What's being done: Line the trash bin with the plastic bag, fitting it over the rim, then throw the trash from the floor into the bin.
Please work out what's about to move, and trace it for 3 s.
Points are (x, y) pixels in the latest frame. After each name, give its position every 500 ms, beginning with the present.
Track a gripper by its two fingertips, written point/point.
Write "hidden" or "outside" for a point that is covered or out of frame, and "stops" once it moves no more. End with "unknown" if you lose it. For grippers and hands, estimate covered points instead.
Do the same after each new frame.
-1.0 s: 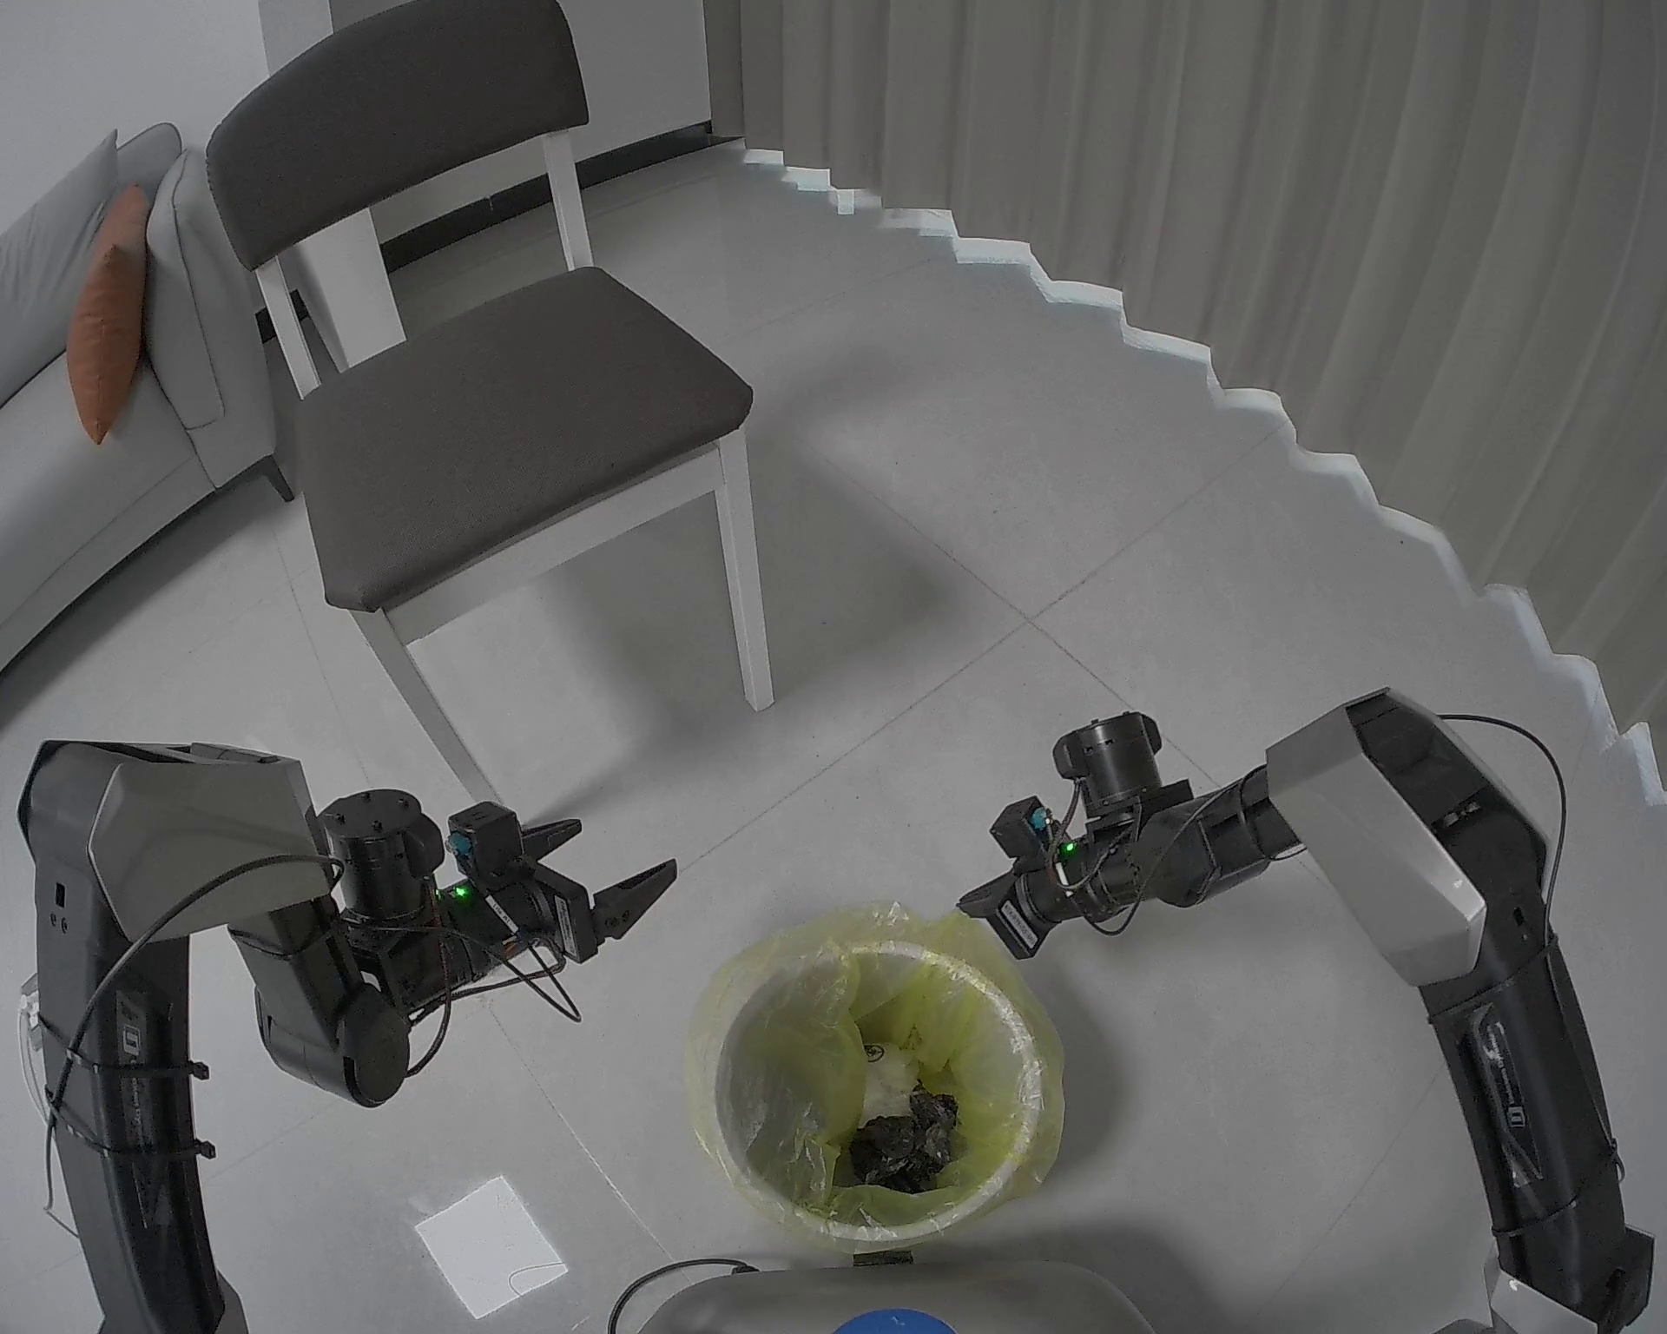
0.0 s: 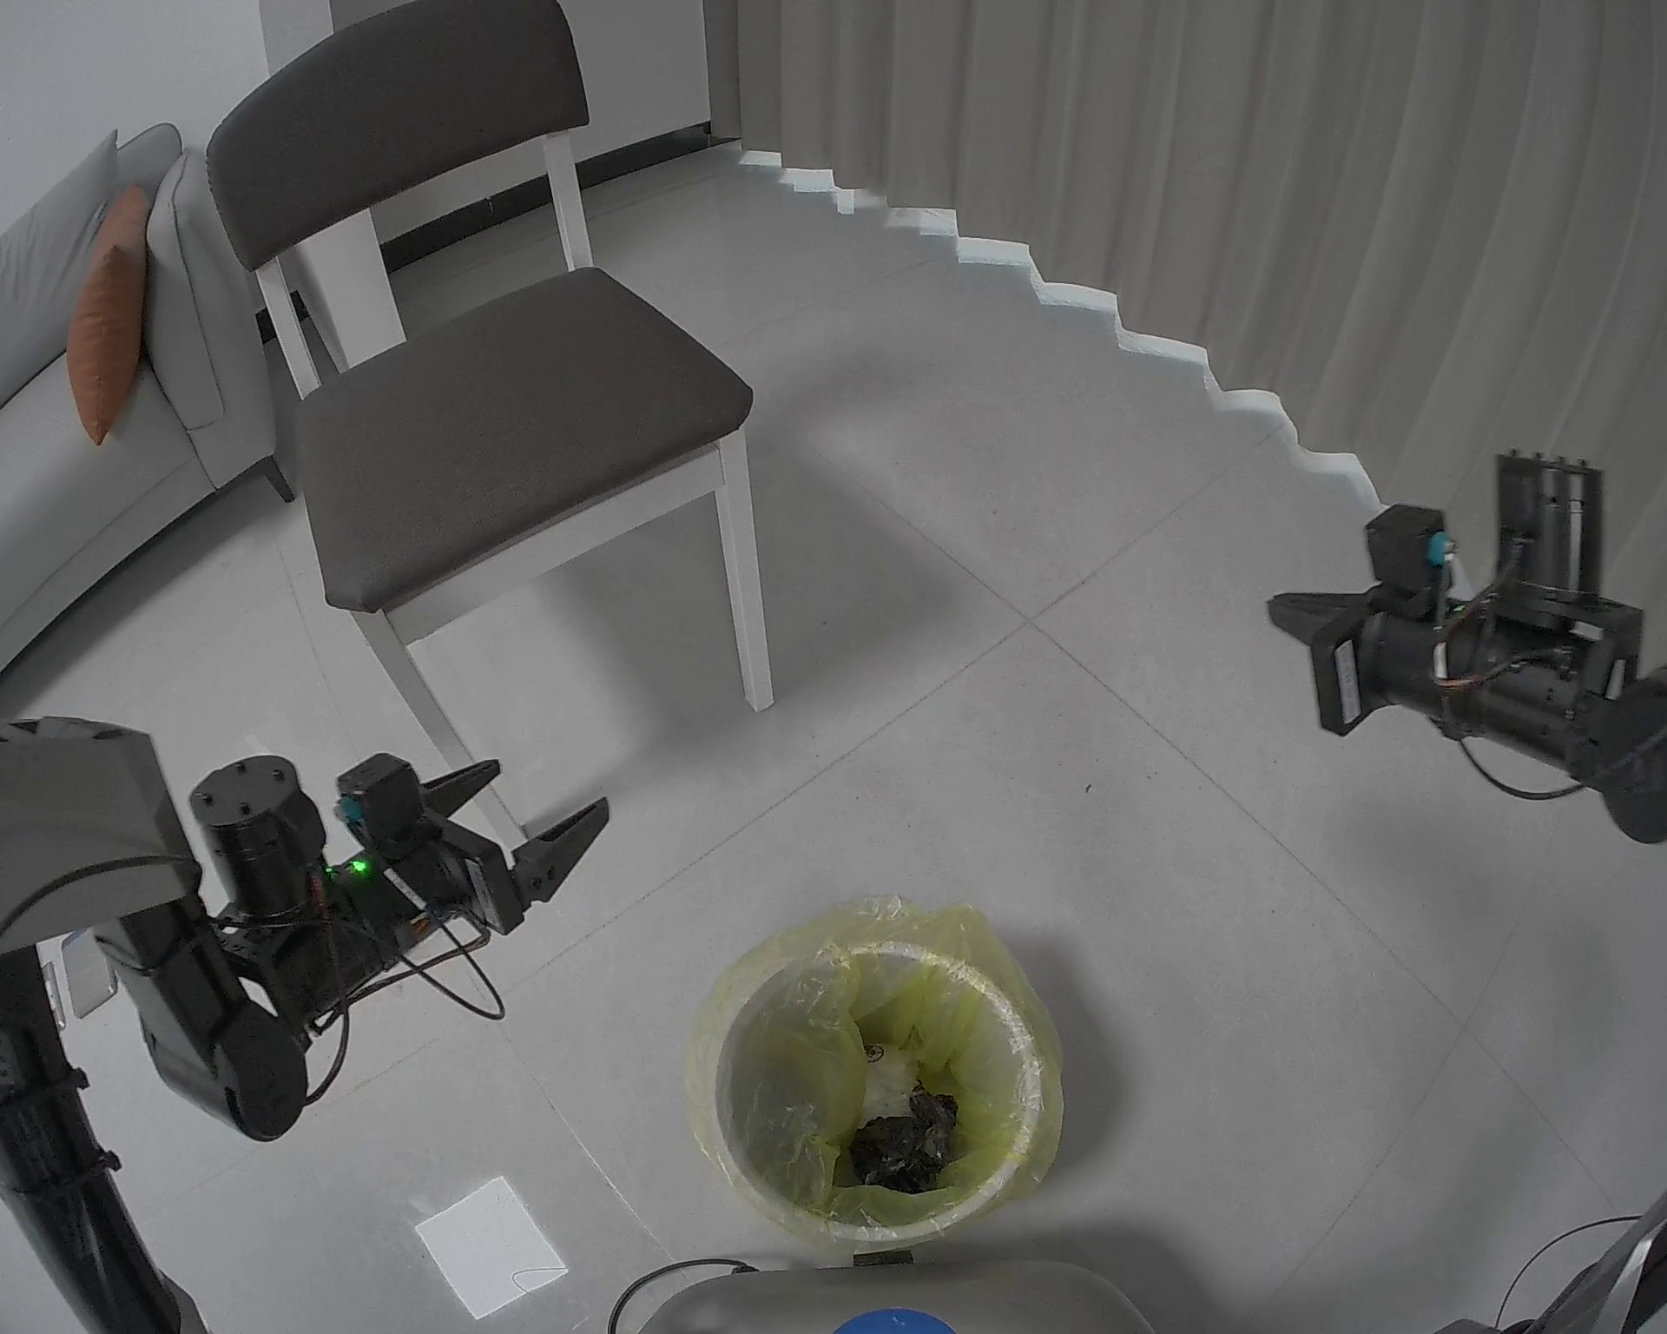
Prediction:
robot's left gripper: (502, 775)/(607, 819) (333, 783)/(448, 839) (155, 905)/(255, 1008) (112, 1113)/(240, 1209) (87, 1125)/(206, 1188) stops
robot's right gripper: (1284, 597)/(1289, 594) (1603, 616)/(1607, 614) outside (1595, 1096)/(1599, 1092) (1587, 1110)/(1591, 1105) (1624, 1076)/(1628, 1073) (1629, 1074)/(1633, 1071)

